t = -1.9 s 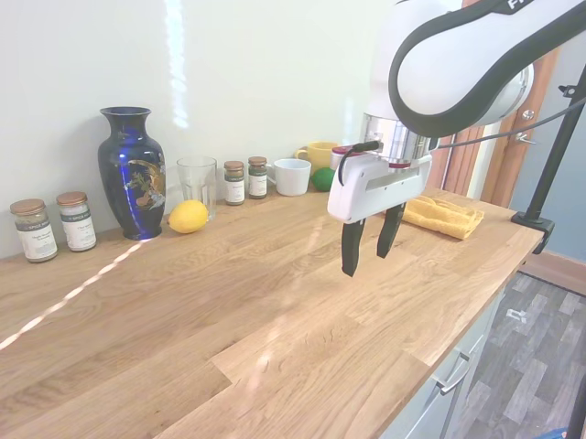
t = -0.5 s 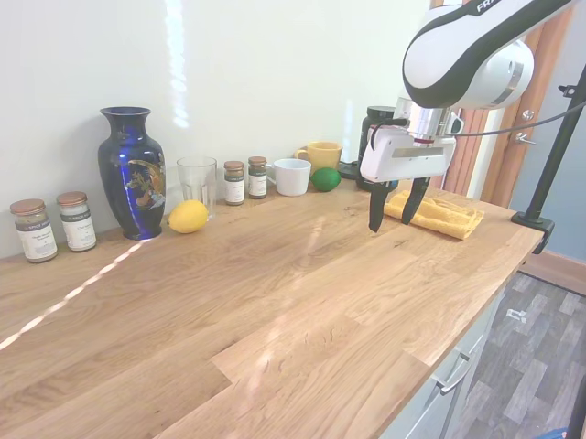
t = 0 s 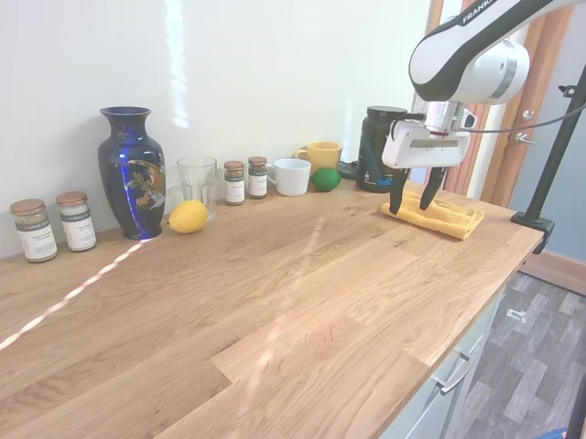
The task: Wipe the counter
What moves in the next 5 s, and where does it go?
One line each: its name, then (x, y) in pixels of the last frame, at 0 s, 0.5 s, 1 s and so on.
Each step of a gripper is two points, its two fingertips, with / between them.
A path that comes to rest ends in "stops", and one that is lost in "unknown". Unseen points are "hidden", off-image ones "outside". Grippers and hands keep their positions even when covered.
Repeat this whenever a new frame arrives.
yellow folded cloth: (433, 216) (433, 216) (433, 216) (433, 216) (433, 216) (430, 215) (427, 214) (424, 214) (401, 217) (374, 224) (348, 234)
robot gripper: (394, 214)/(423, 209) (407, 204)/(436, 201) (407, 206)/(434, 202) (406, 211)/(433, 204) (405, 216)/(432, 207) (406, 217)/(428, 208) (408, 215)/(423, 208) (406, 215)/(419, 209) (384, 218)/(397, 211) (358, 225)/(370, 217) (330, 237)/(342, 227)

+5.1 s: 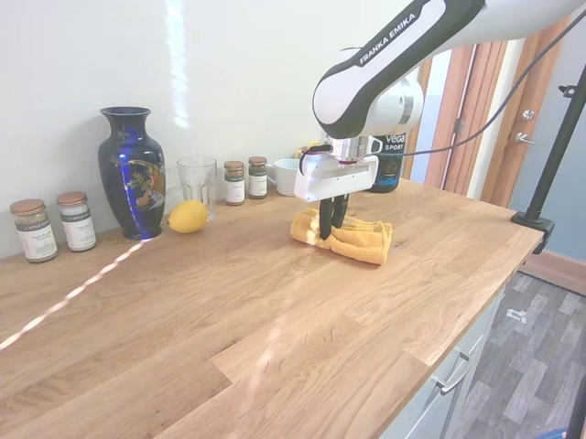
yellow folded cloth: (342, 236) (311, 253) (287, 267) (266, 285) (250, 299) (251, 299) (271, 284) (303, 263) (333, 247) (365, 236) (394, 229)
robot gripper: (324, 240)/(336, 230) (292, 257)/(304, 245) (267, 273)/(279, 259) (243, 293)/(255, 277) (226, 309)/(239, 292) (227, 309)/(240, 292) (247, 290)/(260, 275) (282, 267)/(294, 254) (314, 251)/(326, 240) (347, 238)/(360, 229) (377, 230)/(390, 221)

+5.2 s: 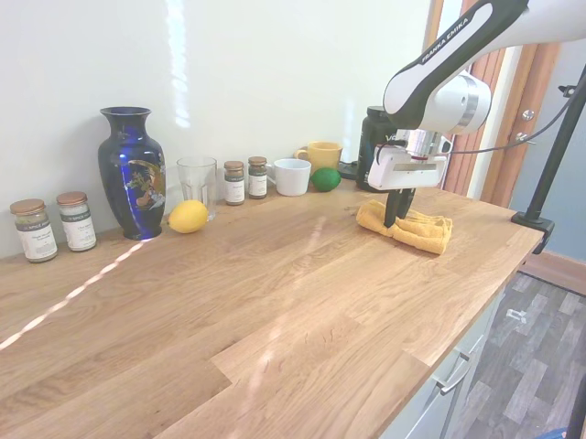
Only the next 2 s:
yellow folded cloth: (405, 227) (413, 226) (419, 225) stops
robot gripper: (388, 228)/(401, 219) (396, 227)/(409, 219) (401, 226)/(415, 219) (398, 227)/(416, 218) (394, 226)/(418, 218)

